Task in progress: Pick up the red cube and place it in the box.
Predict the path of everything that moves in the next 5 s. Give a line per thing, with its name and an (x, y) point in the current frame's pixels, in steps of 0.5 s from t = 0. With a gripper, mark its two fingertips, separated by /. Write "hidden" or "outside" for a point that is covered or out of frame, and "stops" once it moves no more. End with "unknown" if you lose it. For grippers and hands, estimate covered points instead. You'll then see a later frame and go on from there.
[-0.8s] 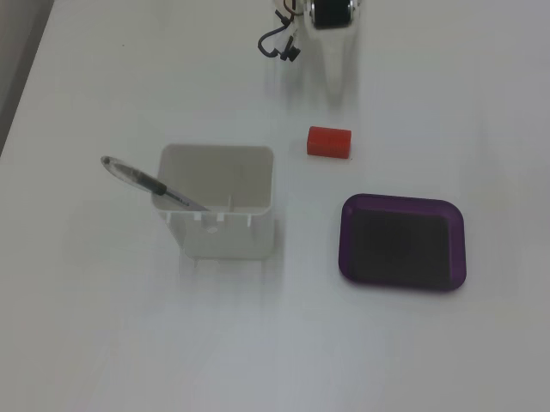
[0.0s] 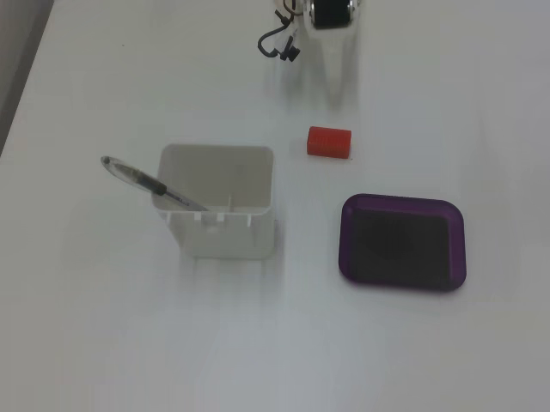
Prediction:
red block: (329, 142) (329, 142) (329, 142) (329, 142) (329, 142) (329, 142) (329, 138) (362, 107) (437, 107) (415, 154) (393, 200)
gripper: (330, 87)/(330, 87) (329, 87)/(329, 87) (333, 82)/(333, 82) (336, 95)/(336, 117) (336, 121)/(335, 151) (334, 126)/(333, 155) (334, 131)/(333, 136) (364, 108)/(365, 113) (442, 106)/(445, 110) (452, 179)/(454, 185) (404, 201)/(404, 207)

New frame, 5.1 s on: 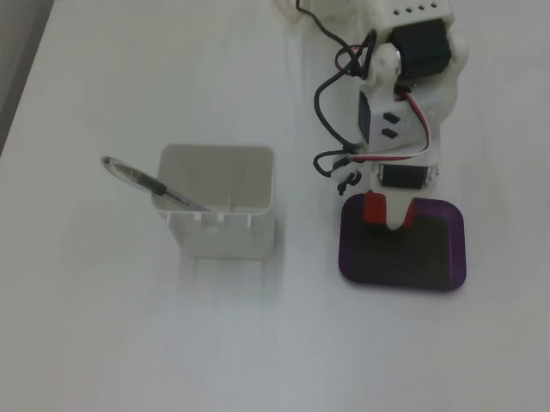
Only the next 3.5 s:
gripper: (401, 202)/(400, 208) (399, 202)/(399, 208) (402, 202)/(403, 223) (425, 156)/(430, 186) (379, 37)/(386, 58) (317, 66)/(318, 80) (315, 86)/(310, 97) (315, 88)/(310, 98)

